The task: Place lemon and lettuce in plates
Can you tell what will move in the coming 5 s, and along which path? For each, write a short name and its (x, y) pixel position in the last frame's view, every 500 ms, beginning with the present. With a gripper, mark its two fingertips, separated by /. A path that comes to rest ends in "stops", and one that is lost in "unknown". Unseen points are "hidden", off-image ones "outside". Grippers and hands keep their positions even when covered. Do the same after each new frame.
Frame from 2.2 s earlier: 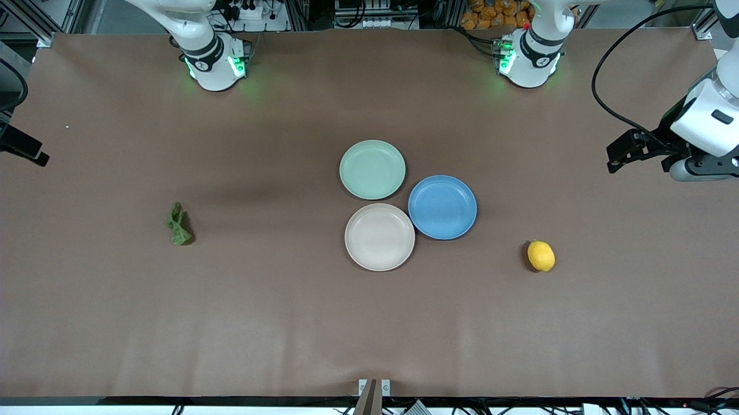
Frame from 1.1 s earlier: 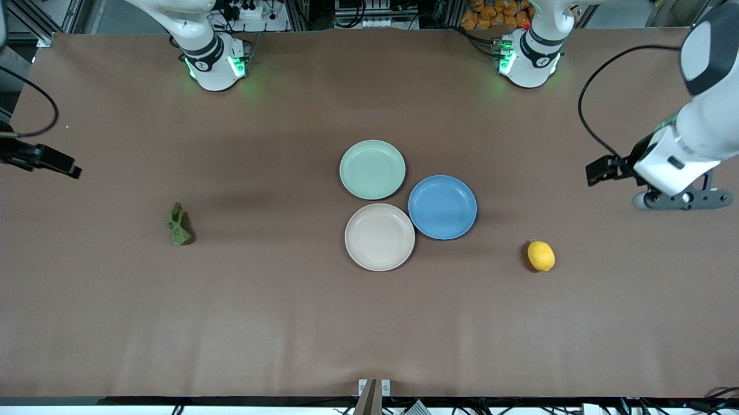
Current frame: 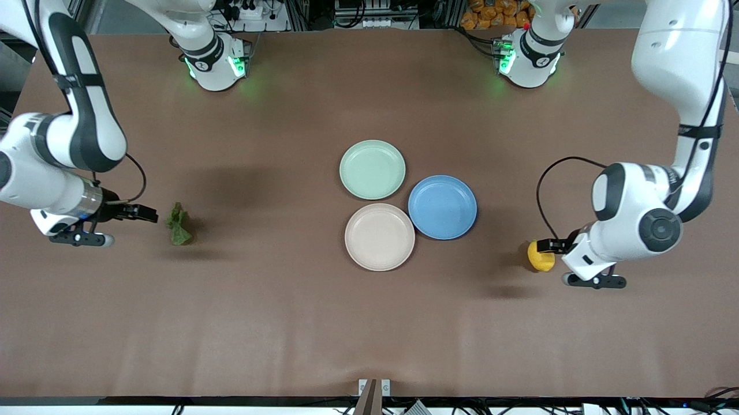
yellow lemon: (540, 256) (540, 256) (540, 256) (542, 256) (542, 257) (513, 253) (468, 248) (426, 244) (400, 244) (390, 244) (387, 246)
green lettuce leaf: (179, 225) (179, 225) (179, 225) (179, 225) (171, 222) (191, 215) (228, 207) (269, 195) (318, 179) (353, 171) (369, 171)
robot's left gripper: (543, 250)/(576, 251) (534, 255)/(566, 257) (530, 256)/(561, 258) (529, 256)/(556, 258) (531, 257)/(552, 258) (524, 262)/(546, 264) (470, 254)/(492, 253) (414, 242)/(436, 236) (385, 246)/(404, 239) (377, 247)/(395, 239) (374, 249)/(398, 238)
robot's right gripper: (121, 216)/(153, 219) (147, 226)/(176, 229) (159, 230)/(186, 233) (173, 233)/(187, 234) (175, 231)/(176, 231) (176, 224)/(177, 224) (219, 217)/(219, 217) (269, 200)/(270, 200) (317, 184)/(318, 184) (346, 183)/(346, 183) (363, 174)/(364, 174)

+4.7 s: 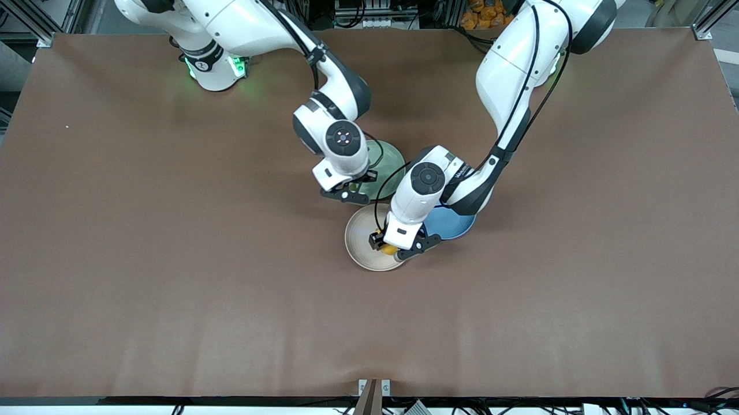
robot's left gripper: (377, 248)/(395, 239) (373, 252)/(399, 240) (385, 263)/(412, 249) (416, 266)/(447, 252) (479, 257)/(516, 247) (527, 238)/(568, 231) (555, 214)/(600, 208) (583, 197)/(630, 191) (590, 181)/(638, 175) (596, 179)/(644, 173) (602, 169)/(651, 164)
robot's right gripper: (355, 180)/(355, 180) (366, 170)/(367, 171) (355, 168)/(377, 174) (349, 176)/(379, 184) (310, 191)/(341, 201) (255, 208)/(287, 217) (201, 224)/(233, 232) (141, 229)/(176, 232) (100, 205)/(139, 210) (47, 166)/(91, 168) (14, 141)/(63, 145)

